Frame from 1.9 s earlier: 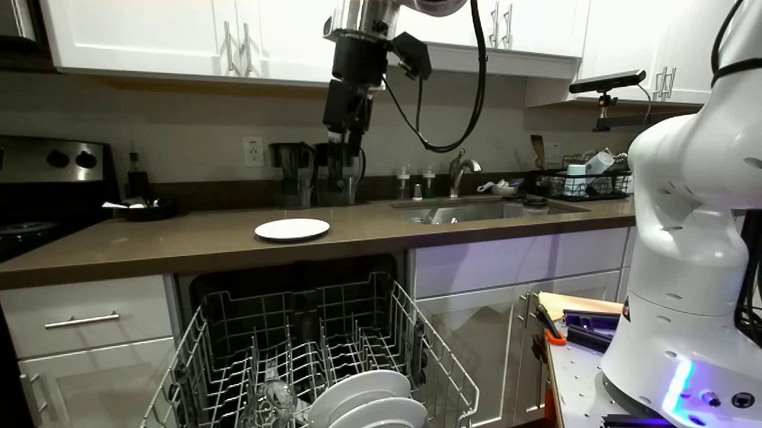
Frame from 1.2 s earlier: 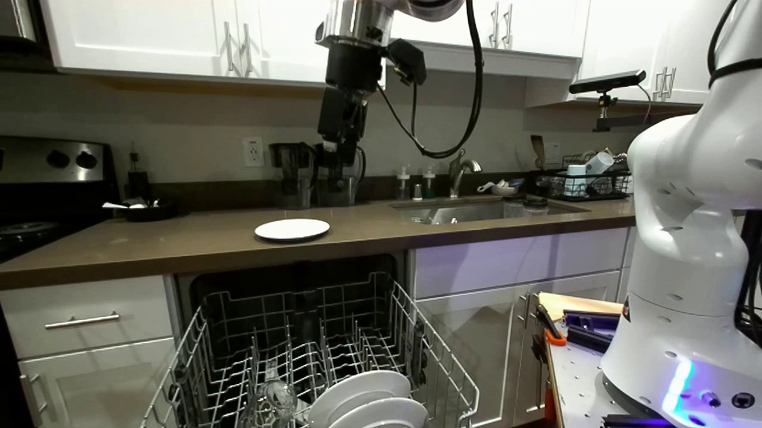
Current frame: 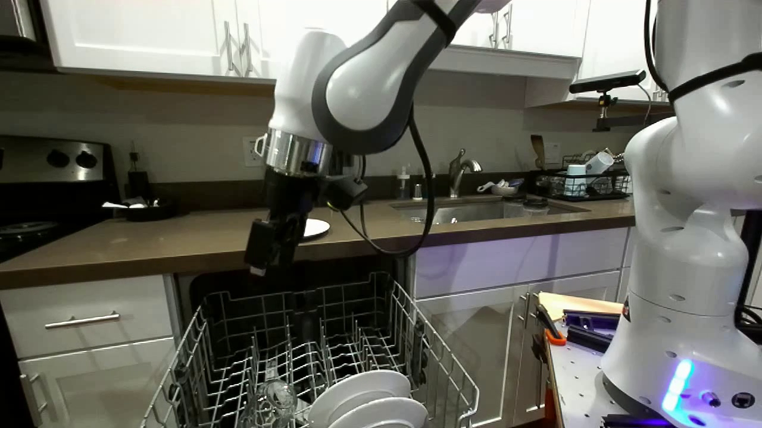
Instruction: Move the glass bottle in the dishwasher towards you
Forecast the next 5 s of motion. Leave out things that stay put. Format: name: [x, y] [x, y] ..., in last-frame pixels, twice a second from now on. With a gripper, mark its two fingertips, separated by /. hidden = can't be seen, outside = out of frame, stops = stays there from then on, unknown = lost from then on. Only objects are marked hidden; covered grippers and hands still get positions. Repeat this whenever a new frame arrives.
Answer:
clear glass bottle: [268, 409] [268, 409] [268, 409] [268, 409] [268, 409] [268, 409] [268, 409] [268, 409] [267, 405] [267, 391] [276, 365]
gripper: [284, 265]/[259, 286] [286, 291]/[262, 316] [292, 310]/[268, 338] [285, 342]/[262, 374] [279, 361]/[255, 391] [281, 381]/[258, 412] [275, 399]/outside [274, 398]/outside [274, 391]/[258, 423] [276, 371]/[259, 400] [283, 340]/[269, 367]

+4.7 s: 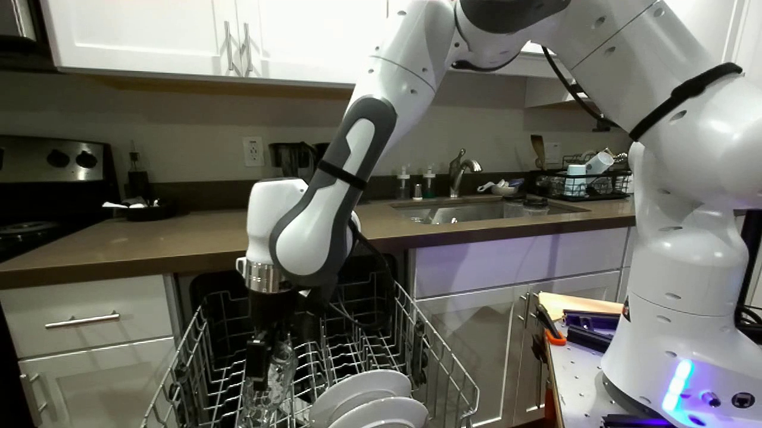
clear glass bottle: [268, 384] [279, 356] [287, 322] [299, 304] [313, 294] [337, 296] [362, 301] [363, 307] [362, 312] [366, 316] [367, 328]
gripper: [277, 361]/[261, 389] [286, 330]/[272, 356] [292, 299]/[280, 323] [303, 282]/[290, 303] [319, 274]/[303, 292] [342, 271]/[325, 288] [370, 283]/[351, 297] [374, 292]/[353, 305] [371, 300]/[349, 313] [375, 300]/[353, 313] [379, 310]/[358, 324]

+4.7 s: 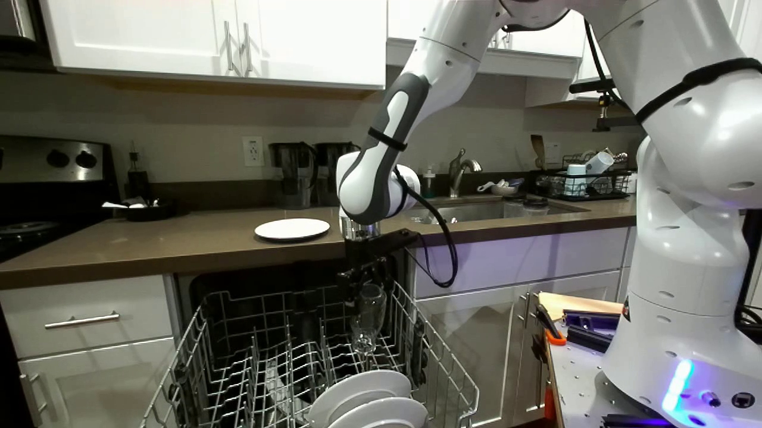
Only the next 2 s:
clear glass bottle: [368, 317] [367, 333] [365, 346] stops
gripper: [377, 302]/[356, 315] [377, 317]/[356, 331] [372, 331]/[351, 347] [369, 325]/[345, 343] [372, 303]/[349, 321]

